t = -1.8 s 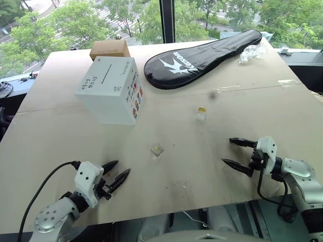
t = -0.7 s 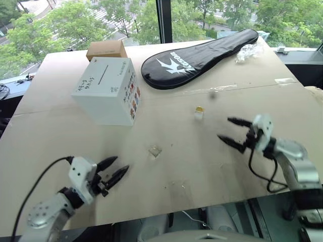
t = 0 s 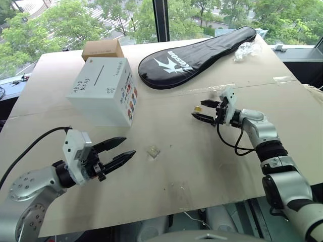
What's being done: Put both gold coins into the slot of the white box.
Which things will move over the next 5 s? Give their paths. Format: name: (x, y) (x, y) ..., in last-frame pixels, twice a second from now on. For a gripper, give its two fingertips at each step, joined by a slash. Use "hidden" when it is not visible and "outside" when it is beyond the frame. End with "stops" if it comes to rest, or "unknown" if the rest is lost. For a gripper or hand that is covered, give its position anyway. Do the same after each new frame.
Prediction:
gold coin: (197, 109) (194, 111) (183, 102) (166, 96) (156, 96) (144, 88) (115, 62) (99, 58) (92, 70) (87, 78) hidden
gold coin: (153, 150) (152, 150) (152, 151) (151, 151) (151, 151) (151, 151) (150, 151) (150, 151) (151, 151) (150, 152) (147, 153)
clear plastic coin stand: (153, 152) (152, 152) (152, 152) (151, 152) (151, 152) (151, 152) (150, 153) (150, 153) (151, 153) (150, 153) (147, 155)
left gripper: (127, 138)/(136, 151) (126, 137)/(136, 151) (136, 119)/(146, 126) (145, 103)/(150, 105) (151, 99)/(153, 99) (142, 90)/(144, 90) (113, 64)/(115, 64) (97, 60)/(100, 60) (91, 71)/(93, 72) (86, 83)/(92, 86) (87, 96)/(102, 103)
right gripper: (200, 102)/(191, 114) (195, 109)/(192, 112) (185, 100)/(182, 103) (168, 95)/(165, 97) (158, 96)/(156, 97) (165, 93)/(162, 95) (185, 82)/(180, 87) (191, 75)/(187, 83) (189, 69)/(186, 82) (187, 76)/(183, 89) (181, 97)/(179, 109)

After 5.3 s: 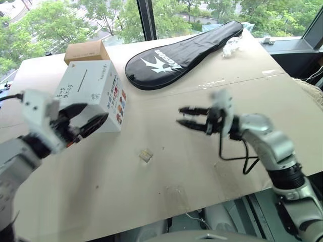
gold coin: (146, 154) (150, 151) (149, 151) (145, 136) (140, 119) (135, 105) (133, 106) (133, 103) (117, 93) (75, 78) (81, 79)
left gripper: (87, 104)/(108, 113) (77, 163)/(95, 174) (83, 161)/(101, 173) (96, 142)/(107, 149) (110, 118)/(113, 119) (124, 99)/(121, 96) (130, 103)/(129, 102) (130, 101)/(128, 100) (114, 91)/(113, 90) (73, 75)/(76, 76) (80, 77)/(82, 78)
right gripper: (178, 110)/(176, 120) (153, 139)/(151, 150) (146, 147)/(144, 158) (144, 132)/(142, 140) (141, 115)/(138, 120) (137, 102)/(134, 104) (135, 102)/(132, 104) (137, 100)/(132, 104) (147, 89)/(138, 99) (169, 66)/(160, 86) (170, 62)/(162, 83)

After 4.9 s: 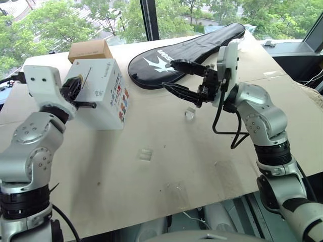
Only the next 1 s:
gold coin: (80, 79) (87, 80) hidden
left gripper: (78, 77)/(81, 78) (85, 78)/(88, 79) (78, 75)/(99, 75)

